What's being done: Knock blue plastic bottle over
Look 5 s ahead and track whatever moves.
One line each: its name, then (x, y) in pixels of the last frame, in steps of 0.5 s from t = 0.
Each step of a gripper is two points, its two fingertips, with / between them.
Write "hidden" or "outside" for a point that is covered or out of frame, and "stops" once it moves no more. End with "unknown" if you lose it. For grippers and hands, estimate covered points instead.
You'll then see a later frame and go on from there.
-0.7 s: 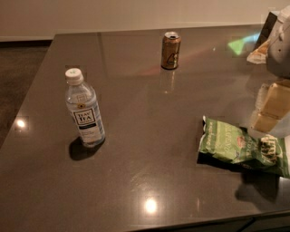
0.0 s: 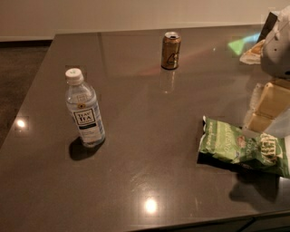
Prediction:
clear plastic tea bottle: (85, 111) (85, 111) (85, 111) (85, 111) (85, 111) (85, 111) (85, 111) (85, 111) (86, 110) (87, 108) (95, 101)
robot gripper: (248, 134)/(241, 60) (217, 140)/(212, 67) (187, 146)/(182, 73) (156, 143)/(162, 77) (130, 137)/(147, 78) (107, 137)/(131, 78) (84, 137)/(114, 78) (72, 135)/(104, 79) (70, 126)/(91, 89) (71, 117)/(82, 98) (80, 110)/(90, 91)

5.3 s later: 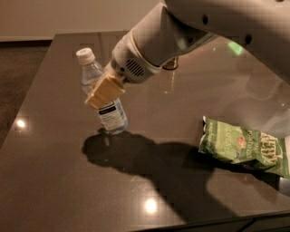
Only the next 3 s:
clear plastic tea bottle: (103, 94) (119, 88) (126, 88) (130, 92) (131, 96) (131, 102) (129, 111)
robot gripper: (89, 104)/(97, 85) (108, 100)/(114, 81) (118, 101)/(122, 83) (124, 105)/(127, 87) (128, 111)/(130, 92) (129, 118)/(130, 96) (131, 130)/(130, 99)

